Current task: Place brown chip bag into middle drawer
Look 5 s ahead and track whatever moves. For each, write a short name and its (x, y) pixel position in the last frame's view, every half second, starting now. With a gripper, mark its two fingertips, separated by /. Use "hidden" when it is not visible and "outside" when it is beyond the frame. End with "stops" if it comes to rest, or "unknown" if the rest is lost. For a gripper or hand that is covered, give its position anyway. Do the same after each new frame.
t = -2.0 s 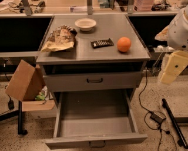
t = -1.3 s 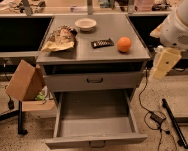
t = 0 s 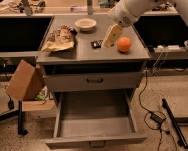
brown chip bag: (61, 39) (61, 39) (61, 39) (61, 39) (61, 39) (61, 39) (61, 39) (54, 40) (52, 40) (55, 39) (59, 37)
robot gripper with yellow fingers: (104, 48)/(108, 14) (99, 49)/(103, 16) (87, 48)/(93, 20) (76, 46)/(84, 22) (70, 45)/(77, 23) (66, 45)/(74, 25) (63, 45)/(70, 27) (59, 45)/(65, 29) (59, 45)/(63, 32) (64, 38)/(63, 32) (66, 30)/(65, 27)

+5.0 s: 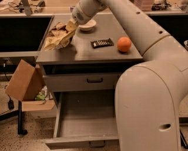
brown chip bag: (59, 37) (58, 38) (53, 43) (50, 48) (49, 53) (59, 68) (73, 83) (78, 89) (83, 94) (88, 104) (92, 112)
robot gripper with yellow fingers: (66, 30)/(65, 27) (64, 31)/(64, 28) (58, 33)/(58, 29) (53, 35)/(53, 31) (51, 38)/(50, 35) (62, 53)/(61, 50) (73, 68)/(73, 65) (80, 75)/(79, 71) (83, 80)/(83, 77) (89, 91)/(89, 88) (94, 101)/(93, 98)

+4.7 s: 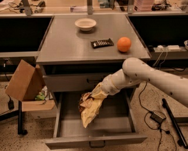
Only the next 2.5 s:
brown chip bag: (90, 108) (94, 114) (95, 118) (96, 119) stops
robot gripper with yellow fingers: (91, 96)/(91, 93) (95, 104)/(95, 101) (99, 109)/(99, 107) (101, 113)/(101, 110) (101, 115)/(102, 110) (100, 117)/(103, 109)

